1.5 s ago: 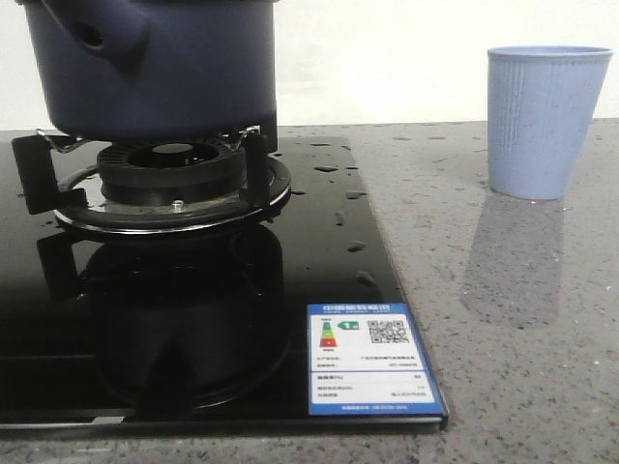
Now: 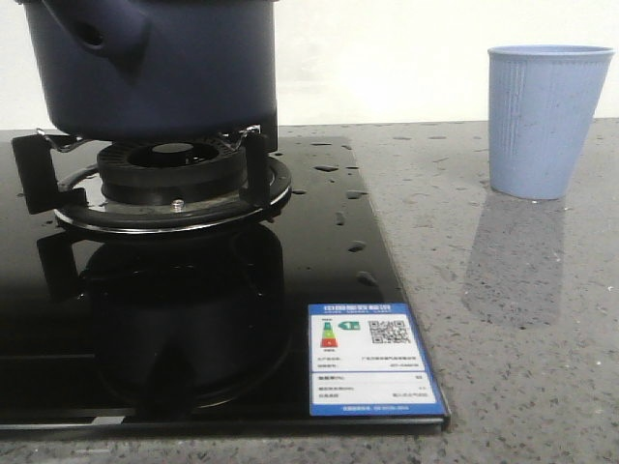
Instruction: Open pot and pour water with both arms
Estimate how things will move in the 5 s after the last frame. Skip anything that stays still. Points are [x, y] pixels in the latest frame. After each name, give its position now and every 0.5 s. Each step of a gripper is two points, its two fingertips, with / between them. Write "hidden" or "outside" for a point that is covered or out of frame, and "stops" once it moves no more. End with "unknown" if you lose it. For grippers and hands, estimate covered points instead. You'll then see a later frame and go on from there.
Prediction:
right gripper: outside outside outside outside outside outside outside outside outside [527, 70]/[605, 64] [515, 72]/[585, 68]

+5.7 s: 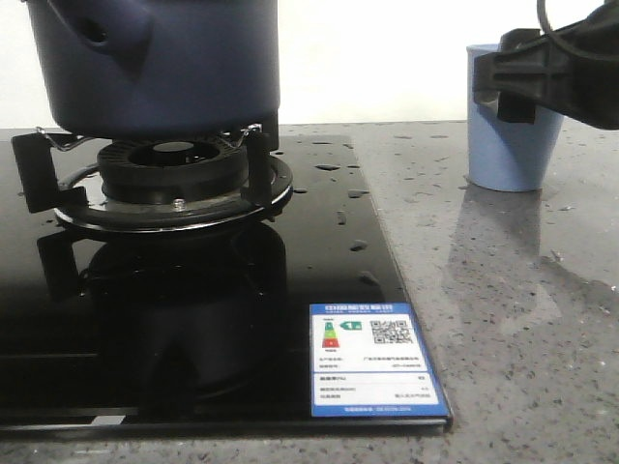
light blue ribbed cup: [516, 116] [486, 72] [455, 28] hidden hidden hidden hidden hidden hidden hidden [525, 46]
right gripper: [479, 85]/[542, 77] outside outside outside outside outside outside outside outside outside [493, 20]/[550, 15]

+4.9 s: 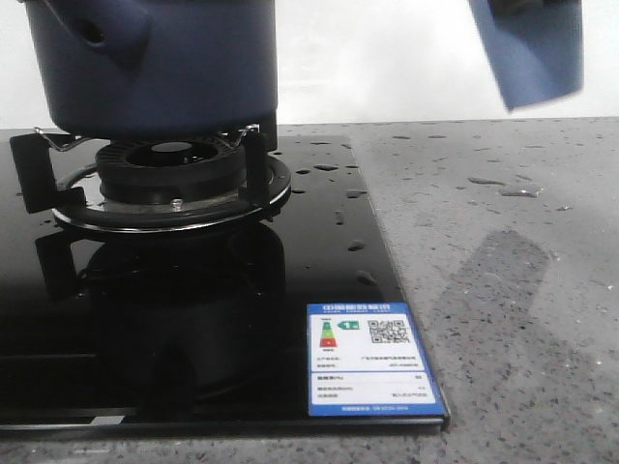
light blue ribbed cup: [528, 29] [514, 113] [522, 125] stops
right gripper: [495, 4]/[551, 0] [484, 85]/[544, 75] outside outside outside outside outside outside outside outside outside

